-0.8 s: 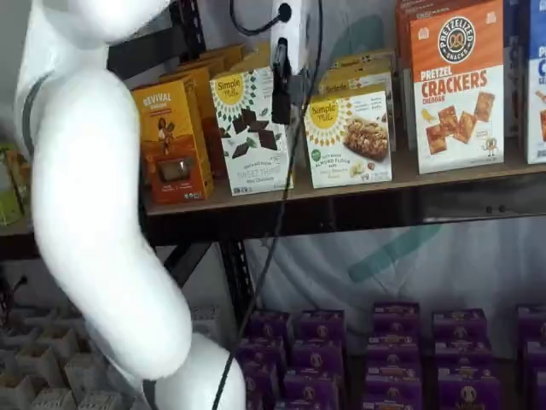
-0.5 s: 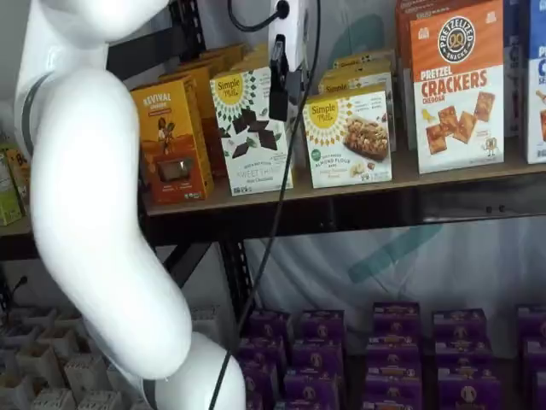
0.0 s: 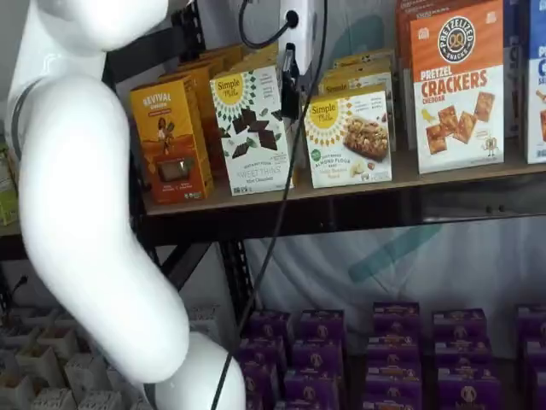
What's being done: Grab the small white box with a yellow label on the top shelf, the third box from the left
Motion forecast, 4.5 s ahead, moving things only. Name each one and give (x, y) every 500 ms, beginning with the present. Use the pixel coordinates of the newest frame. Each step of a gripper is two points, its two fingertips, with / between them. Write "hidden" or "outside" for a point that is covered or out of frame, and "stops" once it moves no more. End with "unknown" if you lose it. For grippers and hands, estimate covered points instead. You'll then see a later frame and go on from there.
white and yellow almond flour bars box: (347, 137) (347, 137) (347, 137) (347, 137) (347, 137) (347, 137) (347, 137) (343, 139) (336, 142) (330, 145)
gripper: (289, 115)/(300, 85) (314, 122)/(322, 93) (327, 130)/(334, 104) (329, 137)/(336, 114) (330, 141)/(336, 120) (331, 141)/(336, 124) (332, 141)/(336, 126) (333, 139)/(336, 128) (331, 138)/(334, 128) (316, 143)/(320, 133)

